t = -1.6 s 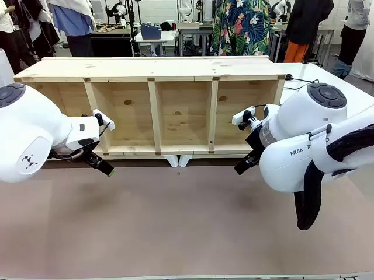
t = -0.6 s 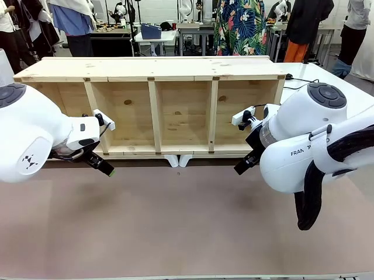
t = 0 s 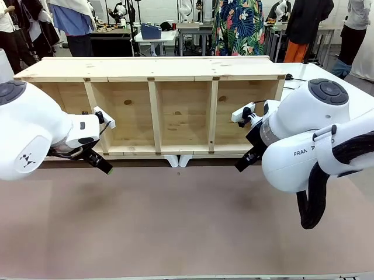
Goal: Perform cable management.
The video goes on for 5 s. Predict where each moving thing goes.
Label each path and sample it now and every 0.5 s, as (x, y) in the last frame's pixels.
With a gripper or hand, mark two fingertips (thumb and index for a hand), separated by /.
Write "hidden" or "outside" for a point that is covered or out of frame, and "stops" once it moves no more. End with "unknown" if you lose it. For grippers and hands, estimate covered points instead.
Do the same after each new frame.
robot's left gripper: (113, 173)/(94, 159) (109, 154)/(87, 137) (83, 126)/(55, 107) (29, 111)/outside outside stops
robot's right gripper: (257, 155)/(238, 169) (273, 127)/(250, 142) (306, 101)/(275, 119) (346, 82)/(305, 104) (362, 80)/(317, 101) stops

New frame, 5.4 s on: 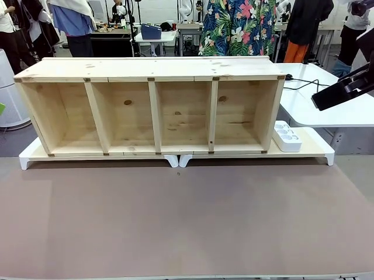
black power cable with plug: (299, 82) (300, 85) (297, 83) (296, 80) (182, 36) hidden hidden hidden hidden hidden hidden
hand on the left: outside outside outside (244, 37)/(260, 41) (190, 50)/(196, 54) outside outside outside outside outside outside
hand on the right: outside (308, 90)/(315, 90) (283, 58)/(286, 62) (236, 16)/(233, 20) (182, 31)/(183, 37) (184, 47)/(187, 52) (176, 57)/(180, 61) (153, 56)/(156, 62) outside outside outside

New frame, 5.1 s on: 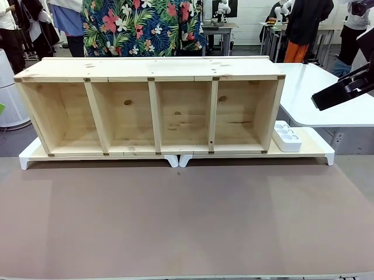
black power cable with plug: hidden hidden hidden (121, 167) (122, 176) (124, 186) (124, 191) (124, 194) stops
robot's right gripper: (362, 80)/(317, 101) (362, 80)/(317, 101) (362, 80)/(317, 101) (362, 80)/(317, 101) (362, 80)/(317, 101) (362, 80)/(317, 101) (362, 80)/(317, 101) (362, 80)/(317, 101) (362, 80)/(317, 101) (348, 83)/(305, 106) (288, 92)/(253, 118)

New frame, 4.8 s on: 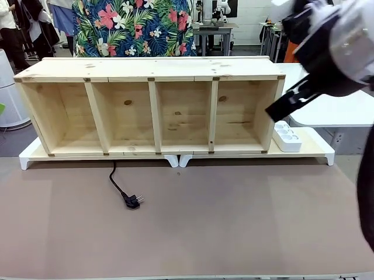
robot's right gripper: (311, 88)/(274, 113) (254, 98)/(223, 123) (205, 113)/(177, 134) (183, 123)/(156, 142) (170, 135)/(145, 155) (165, 134)/(140, 153) (166, 134)/(141, 153) (160, 140)/(134, 158) (142, 157)/(117, 173) (135, 176)/(112, 191) (132, 184)/(110, 200)

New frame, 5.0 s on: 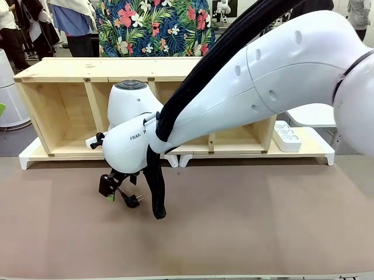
black power cable with plug: (124, 194) (124, 194) (124, 194) (126, 193) (128, 192) (129, 192) (129, 192) (129, 192) (128, 190) (133, 192) (141, 193)
robot's right gripper: (132, 184)/(110, 200) (136, 188)/(114, 205) (135, 190)/(116, 205) (132, 195)/(123, 202) (128, 198)/(127, 200) (129, 197)/(126, 200) (129, 197)/(126, 200) (129, 197)/(126, 200) (128, 196)/(125, 198) (132, 198)/(128, 201) (145, 204)/(141, 207)

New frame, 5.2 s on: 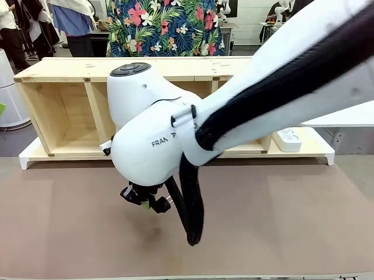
black power cable with plug: (145, 194) (151, 195) (155, 196) (157, 197) (168, 203) (184, 200) (207, 181) (230, 162) (239, 154) (244, 147) (249, 141)
robot's right gripper: (152, 204)/(148, 208) (165, 215)/(161, 219) (171, 220)/(166, 223) (171, 219)/(166, 223) (175, 222)/(170, 225) (202, 233)/(197, 236) (223, 203)/(217, 205) (259, 177)/(252, 178) (288, 168)/(282, 168) (310, 142)/(303, 142) (304, 138)/(299, 138)

